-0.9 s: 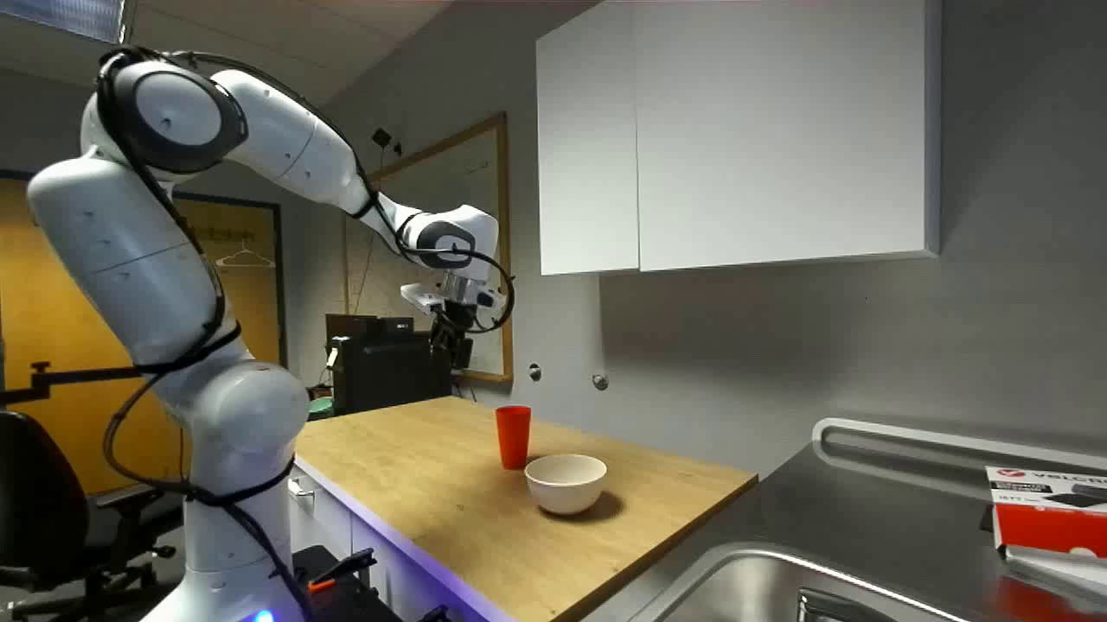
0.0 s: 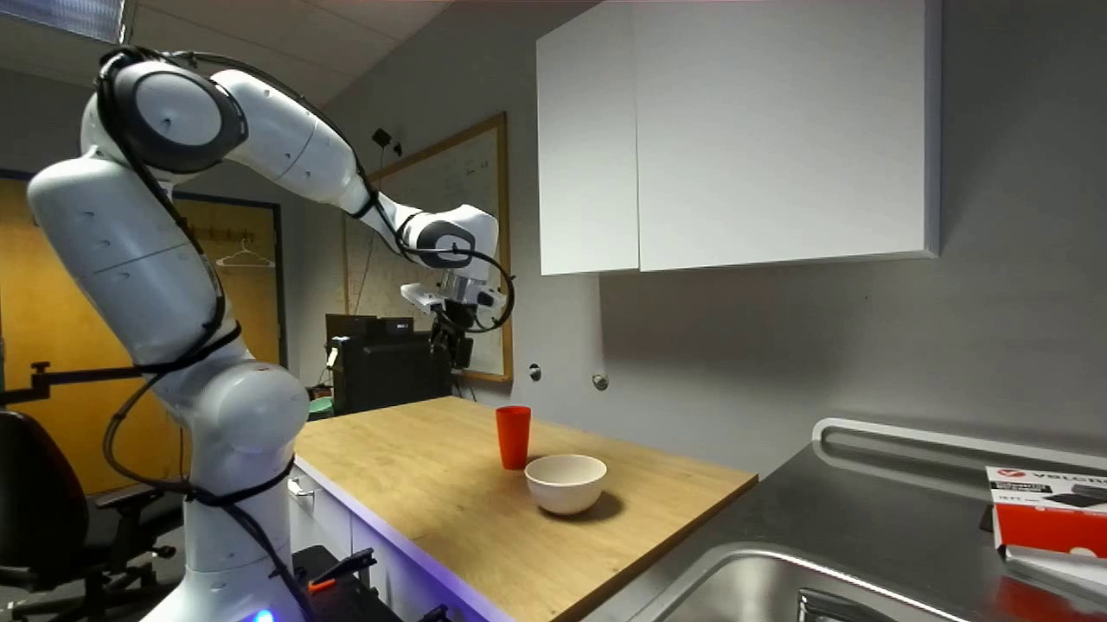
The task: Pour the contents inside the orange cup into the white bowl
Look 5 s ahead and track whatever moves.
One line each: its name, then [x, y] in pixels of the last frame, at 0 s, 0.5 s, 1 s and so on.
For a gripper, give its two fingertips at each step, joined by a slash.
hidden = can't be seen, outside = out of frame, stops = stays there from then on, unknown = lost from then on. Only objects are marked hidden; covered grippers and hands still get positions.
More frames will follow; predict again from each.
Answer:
gripper: [451, 382]/[435, 366] [451, 382]/[435, 366] [451, 383]/[435, 367] [462, 384]/[446, 368] [464, 388]/[446, 374] [477, 384]/[456, 373] [498, 386]/[476, 377] [518, 405]/[498, 395] [524, 418]/[505, 407] [519, 421]/[510, 415] [516, 414]/[515, 413]

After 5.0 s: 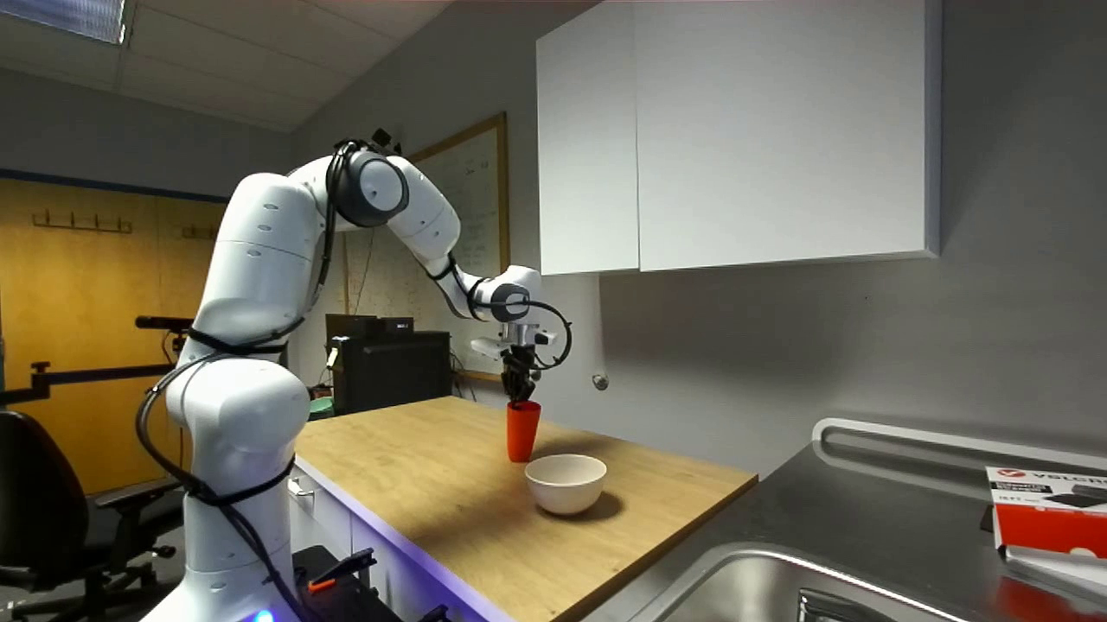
orange cup: [522, 430] [528, 423] [541, 413] [553, 416] [555, 412] [558, 415] [555, 415] [549, 412] [545, 410] stops
gripper: [516, 414]/[515, 413] [523, 406]/[522, 405] [537, 397]/[537, 396] [550, 400]/[549, 398] [551, 395]/[550, 393] [553, 400]/[553, 398] [549, 405]/[548, 403] [544, 400]/[544, 398] [545, 394]/[545, 392] [548, 392]/[548, 390] [552, 388]/[552, 386]

